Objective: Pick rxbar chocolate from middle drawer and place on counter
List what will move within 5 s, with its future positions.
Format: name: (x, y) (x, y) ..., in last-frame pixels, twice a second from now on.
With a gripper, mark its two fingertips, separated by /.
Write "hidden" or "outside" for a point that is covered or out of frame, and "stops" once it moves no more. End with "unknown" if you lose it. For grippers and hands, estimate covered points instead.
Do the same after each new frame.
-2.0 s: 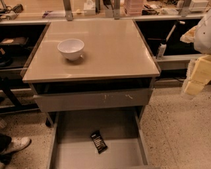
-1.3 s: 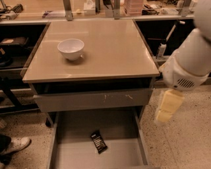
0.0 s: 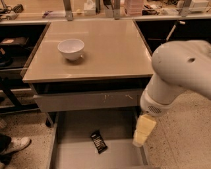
robot gripper with yellow fingers: (137, 145)/(144, 97) (121, 146)/(132, 106) (115, 150)/(127, 113) (107, 153)/(121, 119) (100, 156)/(115, 125) (95, 159)/(110, 129) (93, 161)/(109, 131) (93, 157)/(109, 130) (92, 154)/(108, 129) (92, 155)/(108, 130) (89, 157)/(106, 134)

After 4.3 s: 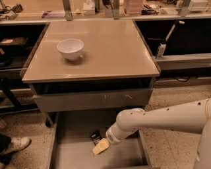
robot gripper with yellow fingers: (93, 154)/(109, 129) (90, 156)/(107, 133) (87, 158)/(104, 136) (86, 155)/(103, 134) (86, 152)/(102, 133) (86, 151)/(102, 133) (85, 153)/(101, 134) (83, 154)/(99, 135) (83, 153)/(99, 135) (85, 152)/(101, 135) (89, 151)/(102, 136)

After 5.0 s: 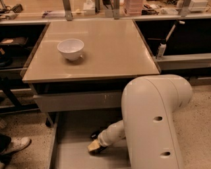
black rxbar chocolate bar: (99, 142) (99, 141) (100, 140) (100, 139) (100, 139) (97, 141) (93, 143) (94, 143) (98, 141) (103, 139) (104, 138)
robot gripper with yellow fingers: (89, 151)/(102, 136) (94, 146)/(100, 138) (96, 144)/(100, 139) (96, 143)/(100, 139) (97, 141)/(100, 139) (96, 142)/(99, 139) (95, 142)/(98, 139) (95, 141)/(98, 138) (98, 138)/(101, 136) (102, 135)/(105, 133) (104, 134)/(106, 132)

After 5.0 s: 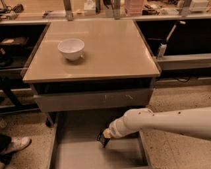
black rxbar chocolate bar: (104, 138) (104, 134) (105, 128) (109, 122) (110, 118) (112, 114) (116, 102) (117, 87) (117, 71) (121, 69) (124, 103)
robot gripper with yellow fingers: (104, 134)/(106, 132) (103, 129)/(106, 127) (105, 122)/(107, 120) (108, 116)/(110, 114) (109, 112)/(112, 109) (111, 108)/(113, 105) (114, 96)/(116, 93) (115, 80)/(117, 77) (115, 64)/(117, 61) (114, 55)/(115, 52) (111, 51)/(112, 47)

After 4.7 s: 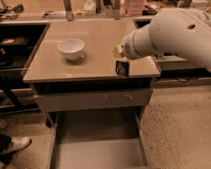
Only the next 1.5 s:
black rxbar chocolate bar: (122, 69) (125, 120) (126, 137) (126, 137)
robot gripper with yellow fingers: (113, 52)/(114, 49) (110, 50)/(111, 47) (125, 49)/(126, 46) (141, 49)/(142, 46)

